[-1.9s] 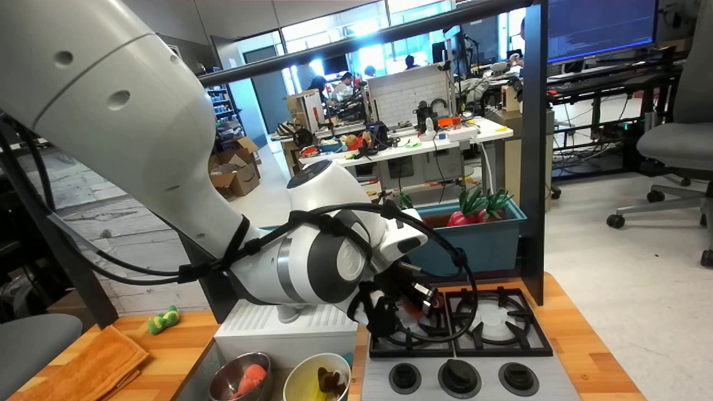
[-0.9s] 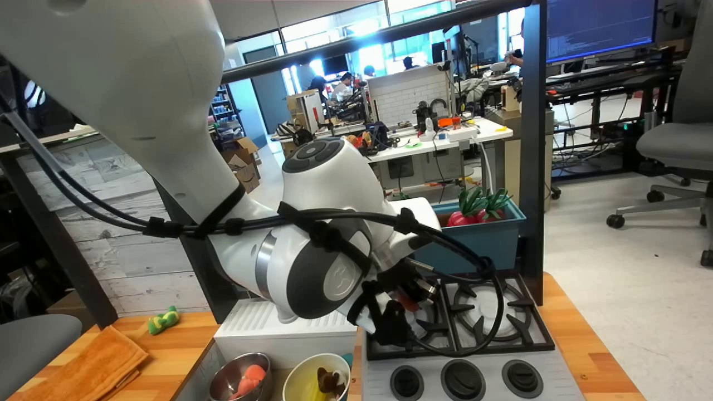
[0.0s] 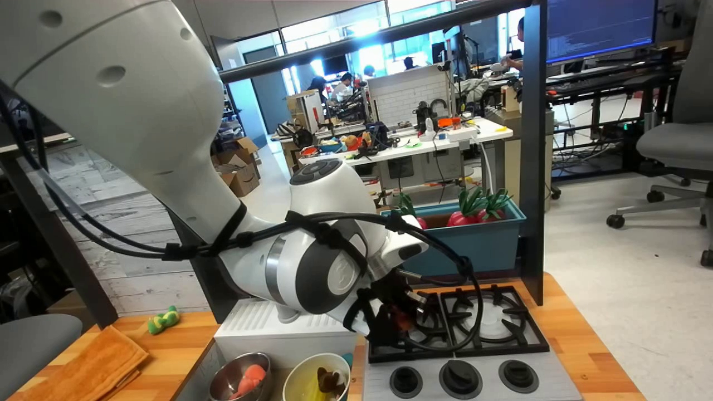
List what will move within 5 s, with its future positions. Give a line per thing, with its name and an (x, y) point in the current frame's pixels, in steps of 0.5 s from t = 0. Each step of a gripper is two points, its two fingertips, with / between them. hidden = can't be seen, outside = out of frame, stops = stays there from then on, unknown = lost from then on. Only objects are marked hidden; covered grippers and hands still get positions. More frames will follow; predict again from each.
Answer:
reddish-brown toy chicken: (403, 317) (399, 306) (363, 304) (319, 314) (287, 355) (304, 380) stops
gripper: (420, 324)/(399, 316) (408, 309)/(397, 305) (385, 289)/(377, 286) (315, 321)/(309, 319) (298, 355)/(292, 355) (309, 363)/(290, 363) (322, 355)/(279, 356) (285, 306)/(228, 317) (169, 257)/(109, 264) (176, 263)/(117, 269) (154, 277)/(102, 287)

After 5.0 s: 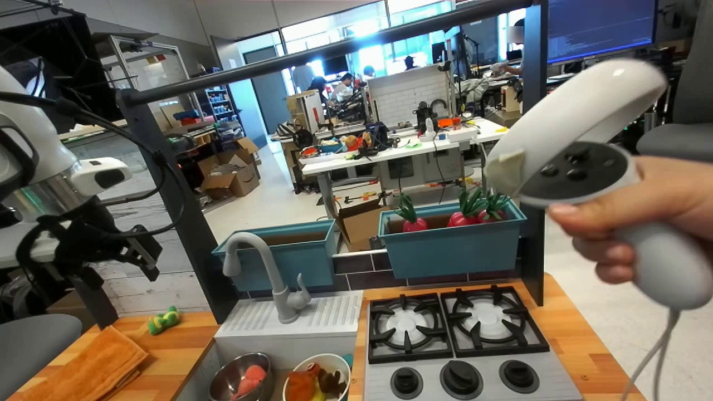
green plush toy: (164, 321) (164, 321) (164, 321) (164, 321) (164, 321) (164, 321) (167, 319) (181, 318) (191, 327) (199, 343) (216, 358)
gripper: (154, 277)/(102, 287) (138, 281)/(93, 290) (141, 289)/(100, 295) (141, 318)/(112, 316) (163, 313)/(140, 309) (167, 330)/(151, 325) (162, 329)/(157, 328) (184, 324)/(181, 322) (179, 339)/(177, 336) (196, 352)/(194, 348) (211, 369)/(211, 364)

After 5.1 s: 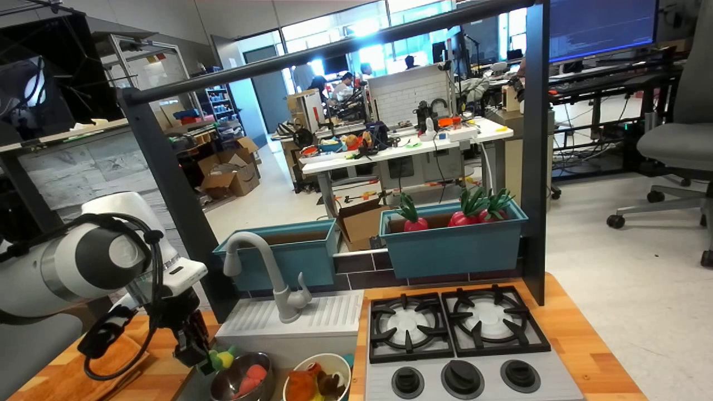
green plush toy: (218, 360) (218, 380) (226, 388) (237, 390) stops
gripper: (212, 371)/(212, 365) (206, 389)/(209, 379) (207, 379)/(215, 347) (196, 346)/(189, 315) (201, 345)/(185, 323) (167, 302)/(138, 294) (156, 289)/(123, 280) (127, 312)/(84, 317) (87, 317)/(39, 332) (80, 332)/(31, 347) (81, 348)/(33, 362)

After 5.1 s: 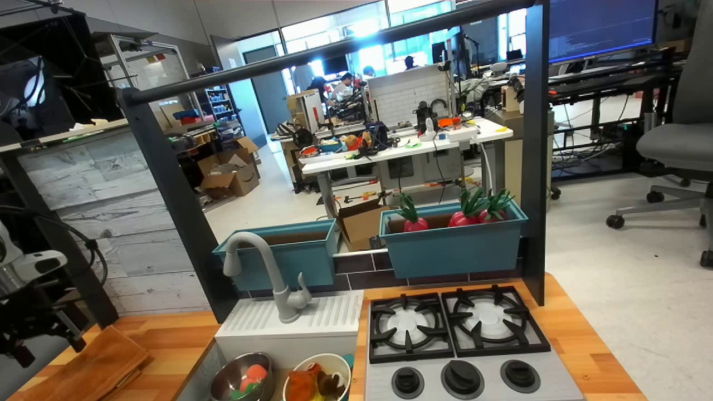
orange cloth: (89, 371) (89, 371) (89, 371) (136, 363) (154, 351) (74, 361) (120, 350) (161, 341) (121, 354) (100, 363) (153, 355)
gripper: (81, 348)/(34, 363) (94, 370)/(48, 385) (95, 379)/(49, 394) (155, 380)/(121, 382) (172, 357)/(145, 351) (78, 359)/(44, 358) (145, 355)/(120, 348) (180, 348)/(158, 339) (84, 377)/(53, 376) (120, 375)/(96, 371) (179, 359)/(163, 350)

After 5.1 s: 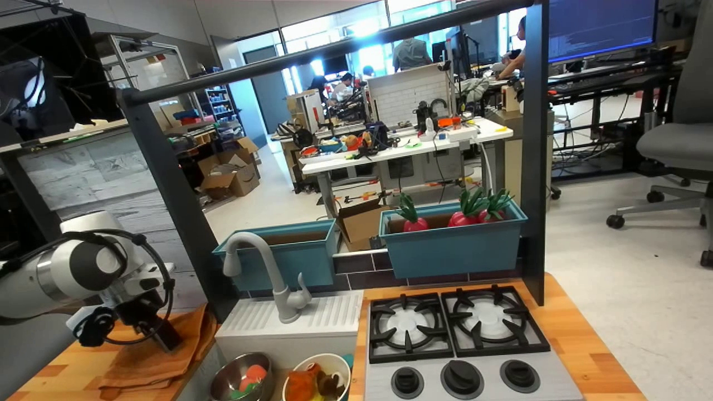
orange cloth: (160, 354) (77, 368) (92, 366) (121, 362) (112, 364) (94, 366) (117, 362) (110, 361) (111, 360) (136, 357) (149, 355)
gripper: (179, 359)/(162, 350) (90, 377)/(64, 374) (81, 387)/(53, 384) (158, 370)/(141, 358) (126, 378)/(102, 371) (94, 385)/(63, 384) (170, 371)/(148, 363) (193, 367)/(174, 353) (96, 367)/(72, 357) (127, 371)/(109, 357) (171, 367)/(160, 346)

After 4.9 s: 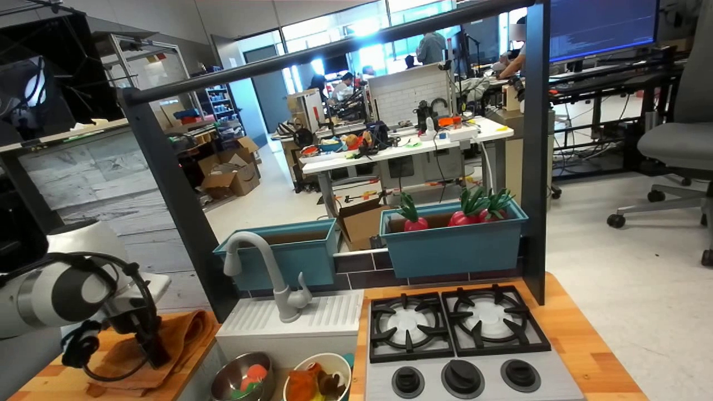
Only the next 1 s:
orange cloth: (154, 355) (136, 355) (118, 355)
gripper: (166, 367)/(155, 347) (143, 369)/(127, 351) (130, 315)/(106, 300)

